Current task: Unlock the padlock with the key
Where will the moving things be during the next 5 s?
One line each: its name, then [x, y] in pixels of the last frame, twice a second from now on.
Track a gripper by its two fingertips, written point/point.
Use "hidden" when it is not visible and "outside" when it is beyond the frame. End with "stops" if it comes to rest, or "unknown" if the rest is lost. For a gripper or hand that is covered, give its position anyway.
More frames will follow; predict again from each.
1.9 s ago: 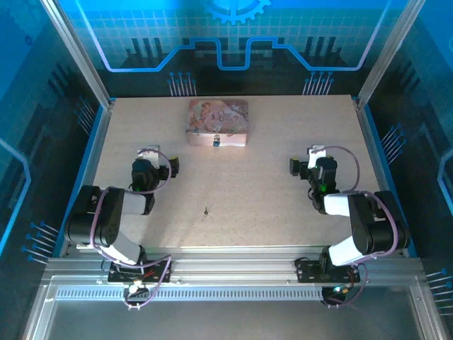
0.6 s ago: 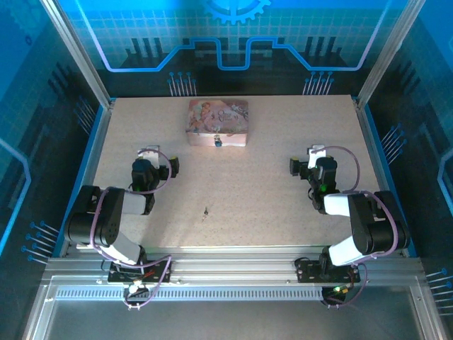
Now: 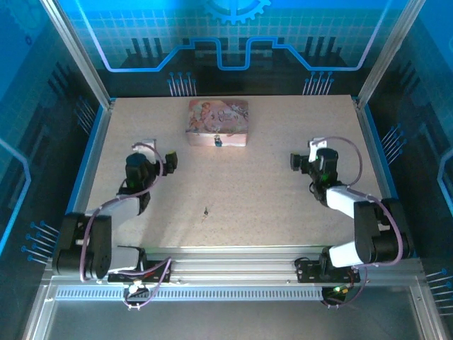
robot's left gripper: [147, 152]/[171, 152] [175, 178]/[190, 176] [177, 205]/[188, 201] [175, 210]/[186, 205] [171, 210]/[184, 205] [170, 213]/[183, 208] stops
robot's right gripper: [297, 154]/[321, 153] [273, 166]/[293, 165] [210, 218]/[220, 213] [204, 219]/[213, 216] [204, 220]/[213, 218] [202, 220]/[213, 216] [203, 213]/[213, 210] [202, 213]/[209, 211] [205, 212]/[209, 211] [204, 209]/[206, 209] [202, 201]/[202, 201]

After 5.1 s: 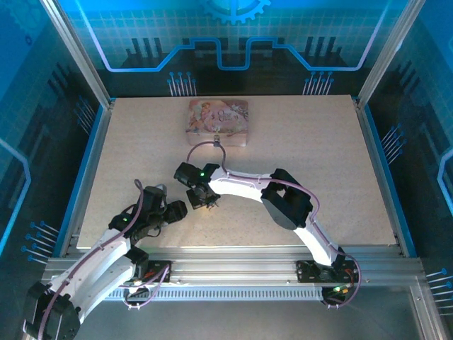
small metal keys on ring: [212, 206] hidden hidden hidden hidden hidden hidden hidden [216, 205] [216, 200] [219, 189]
robot's left gripper: [169, 213]/[183, 209] [171, 212]/[185, 208] [196, 204]/[208, 206] [211, 196]/[220, 199] [209, 198]/[214, 201] [208, 198]/[213, 201] [206, 202]/[211, 204] [212, 203]/[212, 203] [212, 204]/[212, 204] [212, 201]/[212, 201] [215, 189]/[215, 189]
robot's right gripper: [202, 201]/[202, 201] [210, 197]/[213, 196] [239, 199]/[243, 199] [253, 201]/[256, 201] [253, 200]/[257, 200] [252, 200]/[256, 199] [251, 200]/[255, 199] [249, 204]/[253, 203] [245, 204]/[250, 203] [239, 198]/[247, 199] [226, 192]/[234, 194]

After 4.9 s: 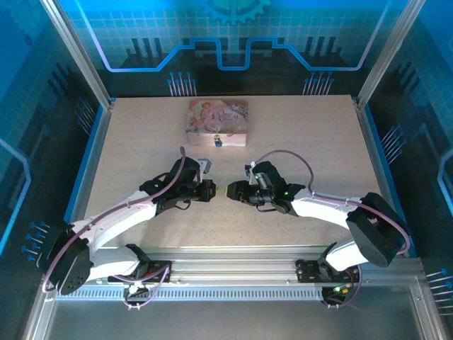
small metal keys on ring: [219, 189] [219, 189] [219, 188] [219, 187] [219, 186] [227, 186] [231, 196] [226, 200] [226, 202] [226, 193] [226, 189]
robot's left gripper: [215, 189]/[215, 189] [214, 190]/[214, 190] [216, 188]/[216, 188] [217, 187]/[217, 187] [216, 187]/[216, 187] [207, 184]/[218, 188] [215, 190]/[223, 202] [224, 194]/[226, 202] [225, 198]/[225, 198] [223, 192]/[223, 192] [223, 187]/[223, 187]
robot's right gripper: [227, 192]/[235, 195] [230, 182]/[237, 184] [222, 186]/[229, 187] [220, 186]/[223, 187] [220, 186]/[220, 186] [230, 178]/[230, 178] [234, 189]/[234, 189] [227, 197]/[227, 197] [225, 197]/[227, 191] [228, 179]/[233, 175] [222, 177]/[225, 175]

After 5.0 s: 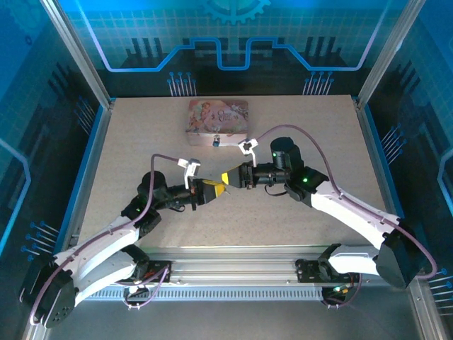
small metal keys on ring: [226, 189] [226, 187] [228, 179] [226, 184] [227, 181] [228, 180] [228, 180] [228, 181] [219, 184] [206, 187] [196, 189]
robot's left gripper: [223, 187]/[223, 187] [224, 185]/[224, 185] [209, 179]/[220, 185] [223, 181]/[227, 188] [224, 180]/[226, 183] [226, 177]/[227, 180] [227, 178]/[228, 178] [227, 178]/[227, 178] [218, 182]/[218, 182] [198, 189]/[198, 189] [192, 187]/[192, 187]
robot's right gripper: [222, 177]/[225, 175] [223, 175]/[223, 175] [228, 172]/[228, 172] [226, 178]/[226, 178] [226, 173]/[226, 173] [227, 172]/[227, 172] [227, 170]/[227, 170] [228, 169]/[229, 167] [234, 159]/[241, 156] [212, 160]/[225, 157] [208, 148]/[221, 147]

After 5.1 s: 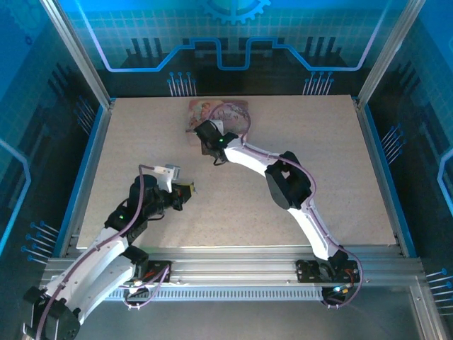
small metal keys on ring: [195, 189] [196, 189] [196, 189] [197, 192] [203, 198] [207, 200] [206, 191] [210, 187] [212, 185] stops
pink illustrated tin box: [217, 123] [217, 122] [217, 121] [218, 123] [220, 139] [222, 152] [224, 157] [222, 152] stops
robot's left gripper: [192, 187]/[192, 187] [192, 186]/[192, 186] [192, 187]/[192, 187] [194, 189]/[194, 189] [200, 194]/[200, 194] [205, 198]/[205, 198] [204, 187]/[204, 187] [207, 185]/[207, 185] [209, 183]/[209, 183] stops
robot's right gripper: [209, 146]/[222, 145] [211, 142]/[224, 142] [215, 142]/[221, 141] [218, 145]/[222, 145] [225, 160]/[228, 160] [226, 175]/[229, 175] [226, 185]/[229, 185] [220, 171]/[223, 171] [217, 169]/[220, 170] stops

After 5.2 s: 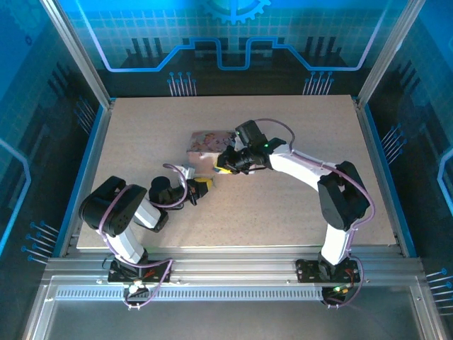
small metal keys on ring: [214, 183] [213, 180] [214, 178] [214, 177] [214, 177] [215, 176] stops
robot's left gripper: [210, 181]/[210, 181] [210, 178]/[210, 178] [211, 177]/[211, 177] [211, 177]/[211, 177] [211, 176]/[211, 176] [212, 174]/[212, 174] stops

